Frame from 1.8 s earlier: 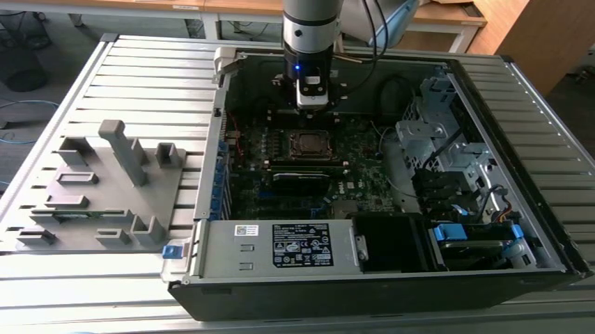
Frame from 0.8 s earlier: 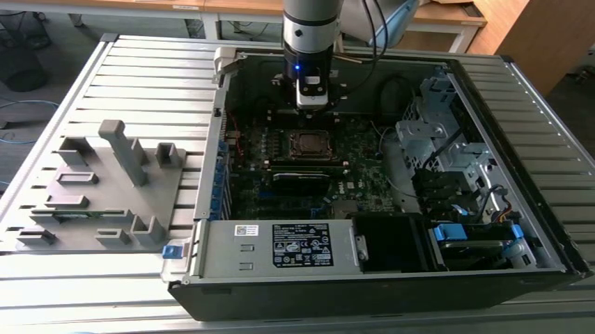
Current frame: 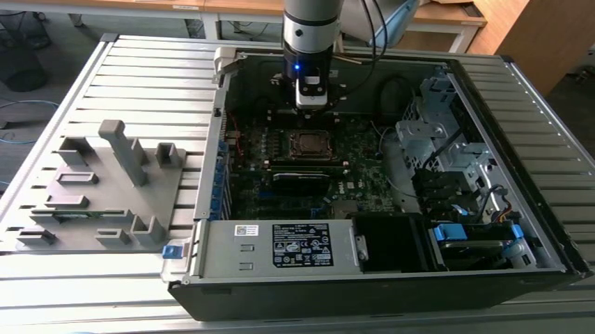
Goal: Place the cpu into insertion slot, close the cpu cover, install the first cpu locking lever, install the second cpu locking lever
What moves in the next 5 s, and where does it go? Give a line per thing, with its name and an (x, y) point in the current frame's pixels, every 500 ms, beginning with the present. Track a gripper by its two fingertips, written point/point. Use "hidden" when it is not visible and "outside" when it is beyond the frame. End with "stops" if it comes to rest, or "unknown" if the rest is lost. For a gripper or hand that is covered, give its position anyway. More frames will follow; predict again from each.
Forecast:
gripper: (305, 125)/(304, 125) (305, 125)/(304, 125) (307, 125)/(307, 125) (309, 126)/(309, 126) (311, 126)/(310, 126) (312, 127)/(312, 127) (313, 127)/(313, 127) (314, 128)/(313, 128) (314, 130)/(314, 130) stops

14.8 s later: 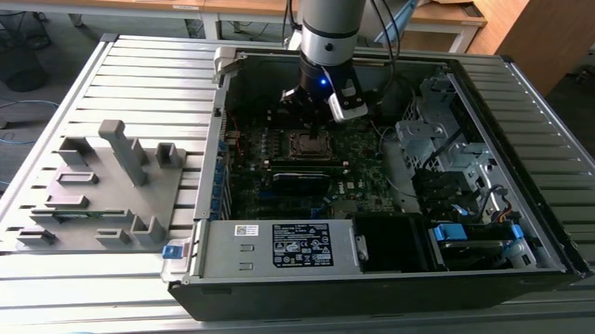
gripper: (316, 137)/(316, 137) (317, 139)/(317, 139) (317, 141)/(317, 141) (318, 143)/(317, 143) (318, 143)/(317, 143) (318, 142)/(318, 142) (318, 144)/(318, 144) (319, 146)/(318, 146) (319, 148)/(319, 148) (316, 149)/(316, 149) (312, 150)/(311, 150)

